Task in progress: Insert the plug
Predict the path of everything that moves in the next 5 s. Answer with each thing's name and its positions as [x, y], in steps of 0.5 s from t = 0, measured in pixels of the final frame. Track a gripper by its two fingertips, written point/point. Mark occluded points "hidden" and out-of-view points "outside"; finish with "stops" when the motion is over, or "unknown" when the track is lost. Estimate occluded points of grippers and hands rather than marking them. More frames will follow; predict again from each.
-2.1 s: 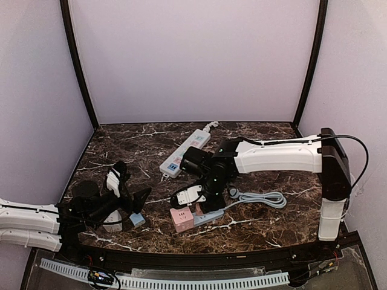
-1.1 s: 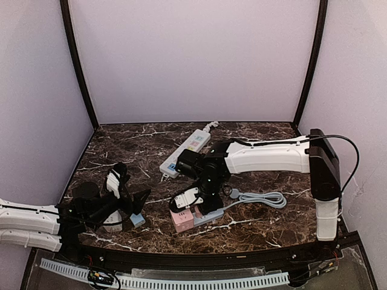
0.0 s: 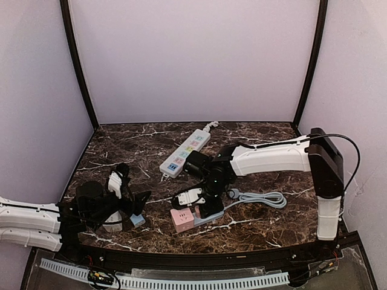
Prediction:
blue power strip: [200, 220] [200, 220] [200, 220] [201, 219] [207, 215] [225, 208] [236, 204] [247, 199] [252, 197] stops
pink cube adapter: [182, 219] [182, 219] [182, 219] [183, 218] [190, 214] [209, 206] [222, 201] [235, 196] [239, 194] stops
small pink plug: [201, 210] [201, 210] [201, 210] [202, 209] [209, 206] [227, 200] [239, 195] [251, 190] [256, 188] stops
robot's left gripper: [131, 180]/[151, 192] [136, 182]/[155, 196] [164, 201]/[175, 221] [176, 205]/[185, 227] [187, 211]/[193, 224] [215, 201]/[220, 214] [238, 187]/[245, 202] [231, 179]/[243, 199] [187, 187]/[207, 203] [136, 208]/[162, 211] [124, 216]/[148, 216]
robot's right gripper: [204, 218]/[201, 209] [210, 222]/[207, 201] [212, 209]/[214, 182] [217, 201]/[225, 174] [216, 187]/[229, 161] [240, 160]/[263, 145] [267, 140]/[293, 138] [264, 138]/[289, 137] [255, 145]/[279, 142] [256, 142]/[279, 141] [258, 140]/[281, 139]

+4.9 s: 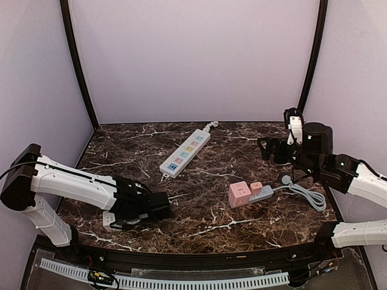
white power strip with coloured sockets: [185, 153] [185, 153] [185, 153] [185, 153] [185, 153] [185, 153] [185, 153] [185, 153] [186, 155] [177, 180] [167, 193]
small blue plug: [137, 219] hidden hidden hidden hidden [188, 213] stops
robot's left gripper: [125, 215]/[150, 215] [130, 221]/[149, 219] [144, 213]/[155, 214] [175, 208]/[185, 212] [185, 210]/[201, 221] [183, 184]/[205, 198] [167, 152]/[186, 163] [171, 155]/[188, 166] [174, 159]/[187, 167] [161, 184]/[174, 195] [149, 192]/[166, 206]
robot's right gripper: [259, 139]/[281, 139] [258, 140]/[280, 140] [256, 143]/[279, 141] [257, 143]/[280, 141] [256, 143]/[280, 141] [256, 144]/[279, 141] [257, 144]/[280, 141] [256, 144]/[279, 142] [255, 145]/[278, 142] stops

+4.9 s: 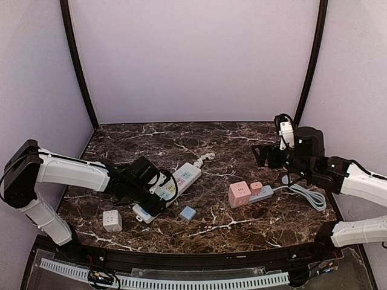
small blue plug: [188, 213] [188, 213] hidden hidden [190, 212] [196, 199] [205, 184] stops
robot's left gripper: [150, 196]/[165, 209] [157, 182]/[175, 196] [176, 198]/[192, 211] [181, 209]/[195, 221] [184, 213]/[191, 219] [190, 203]/[197, 210] [199, 181]/[206, 190] stops
robot's right gripper: [253, 147]/[276, 143] [255, 142]/[278, 139] [253, 143]/[276, 140] [255, 141]/[277, 139] [255, 141]/[277, 139] [239, 147]/[258, 145] [217, 177]/[227, 177] [200, 189]/[208, 189] [196, 186]/[205, 186] [197, 187]/[203, 187] [196, 185]/[201, 185]

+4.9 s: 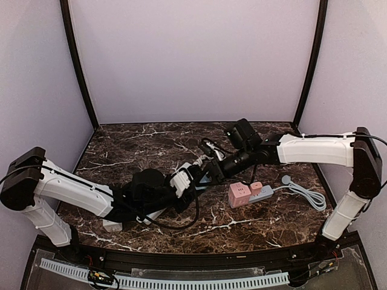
white power strip with coloured sockets: [167, 193] [167, 193] [167, 193] [167, 193] [167, 193] [167, 193] [168, 193] [173, 194] [179, 196] stops
small blue plug: [204, 181] [204, 182] [211, 179] [219, 175] [230, 170] [236, 167] [236, 167] [237, 165] [237, 161] [235, 156] [230, 152]
robot's left gripper: [197, 181]/[204, 190] [197, 182]/[204, 191] [198, 185]/[204, 195] [190, 177]/[205, 202] [169, 168]/[186, 188] [169, 178]/[185, 194] [169, 182]/[182, 194] [178, 186]/[185, 200] [187, 191]/[190, 207] [190, 186]/[194, 207] [178, 171]/[187, 193]
robot's right gripper: [196, 185]/[201, 185] [198, 187]/[201, 187] [198, 190]/[203, 190] [203, 189]/[206, 189] [227, 167]/[232, 166] [233, 167]/[237, 166] [233, 168]/[237, 167] [234, 165]/[238, 163] [234, 165]/[238, 161] [233, 153]/[236, 147] [232, 158]/[232, 151]

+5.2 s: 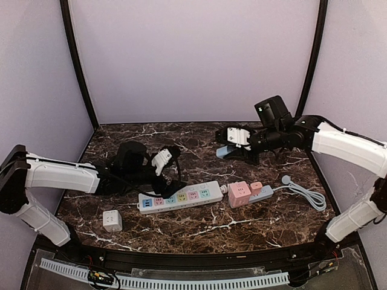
small blue plug: [224, 152] [212, 170] [204, 179] [204, 181] [204, 185] stops
robot's left gripper: [172, 165]/[185, 185] [149, 162]/[170, 173] [136, 163]/[158, 169] [134, 161]/[156, 168] [128, 162]/[151, 168] stops
robot's right gripper: [225, 157]/[225, 150] [213, 175]/[212, 169] [204, 182]/[203, 177] [204, 186]/[203, 181] [203, 190]/[202, 185] [207, 193]/[205, 187] [206, 191]/[205, 186] [205, 190]/[204, 185] [205, 193]/[204, 187] stops

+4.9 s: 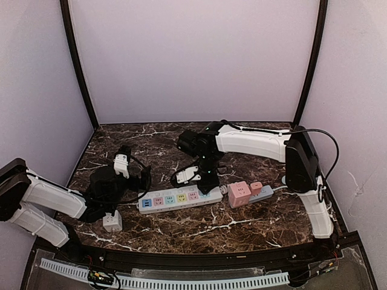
robot's left gripper: [127, 161]/[150, 167] [127, 161]/[151, 168] [127, 161]/[151, 168] [128, 161]/[151, 168] [128, 160]/[151, 166] [122, 162]/[145, 165] [104, 163]/[127, 161] [89, 182]/[114, 180] [89, 210]/[115, 208] [97, 221]/[120, 219] [102, 221]/[123, 220]
robot's right gripper: [205, 193]/[203, 188] [205, 193]/[203, 188] [204, 195]/[203, 190] [203, 202]/[201, 184] [204, 191]/[201, 167] [201, 190]/[205, 164] [200, 182]/[210, 157] [199, 171]/[214, 149] [207, 166]/[223, 147] stops

